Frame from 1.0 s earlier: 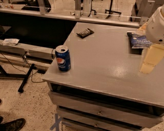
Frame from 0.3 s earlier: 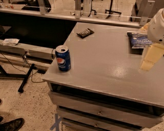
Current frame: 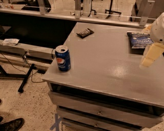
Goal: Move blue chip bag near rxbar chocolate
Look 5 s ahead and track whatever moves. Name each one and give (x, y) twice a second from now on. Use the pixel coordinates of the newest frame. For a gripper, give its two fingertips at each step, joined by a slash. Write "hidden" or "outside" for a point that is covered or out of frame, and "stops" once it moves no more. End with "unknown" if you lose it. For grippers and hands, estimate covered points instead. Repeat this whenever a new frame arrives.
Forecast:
blue chip bag: (141, 40) (141, 40) (141, 40) (141, 40) (141, 39) (137, 36) (124, 33) (111, 29) (97, 30) (98, 30) (98, 29)
robot gripper with yellow fingers: (143, 67)/(142, 31) (142, 57)/(148, 27) (142, 51)/(152, 27) (143, 50)/(150, 34) (142, 46)/(146, 37) (138, 41)/(140, 37) (126, 35)/(128, 32) (115, 30)/(116, 27) (102, 31)/(103, 27) stops

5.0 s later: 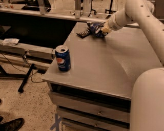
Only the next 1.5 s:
robot gripper with yellow fingers: (101, 30)/(102, 27) (103, 30)/(104, 26) (104, 33)/(107, 22) (104, 38)/(111, 16)

